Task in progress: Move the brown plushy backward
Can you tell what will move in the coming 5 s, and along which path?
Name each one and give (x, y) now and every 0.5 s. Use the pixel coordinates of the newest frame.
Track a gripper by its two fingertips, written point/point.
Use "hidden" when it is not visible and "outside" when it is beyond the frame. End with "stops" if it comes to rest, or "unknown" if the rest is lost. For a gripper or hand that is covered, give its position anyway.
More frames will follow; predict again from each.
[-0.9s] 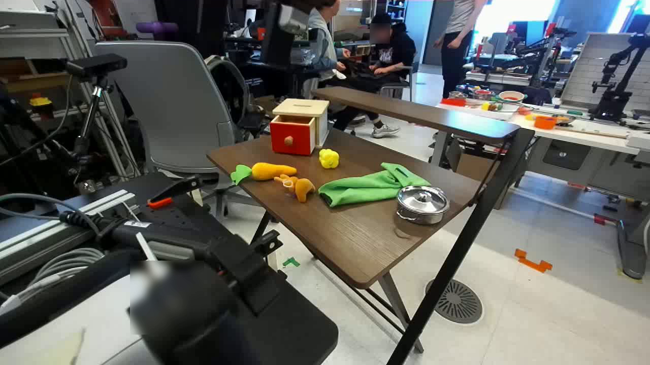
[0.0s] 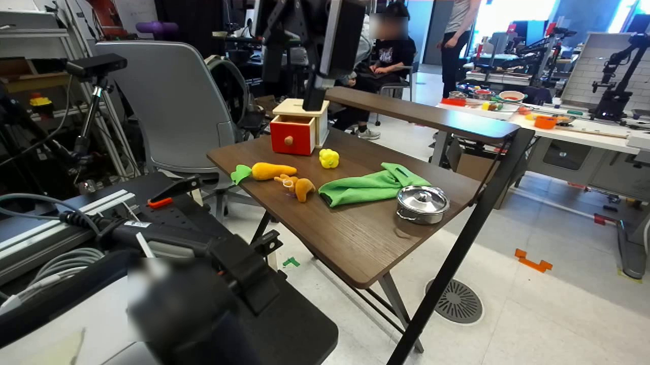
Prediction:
brown plush toy: (296, 187) (296, 187) (296, 187) (296, 187) (296, 188) (296, 185) (331, 160) (353, 144) (370, 131) (362, 141) (361, 146)
gripper: (311, 111)/(273, 84) (322, 148)/(300, 126) (311, 171)/(294, 150) (307, 196)/(292, 175) (312, 203)/(301, 187) (309, 193)/(307, 190) (340, 176)/(338, 174) (376, 142)/(374, 140) (380, 141)/(379, 138) (371, 150)/(370, 148) (371, 155)/(368, 150)

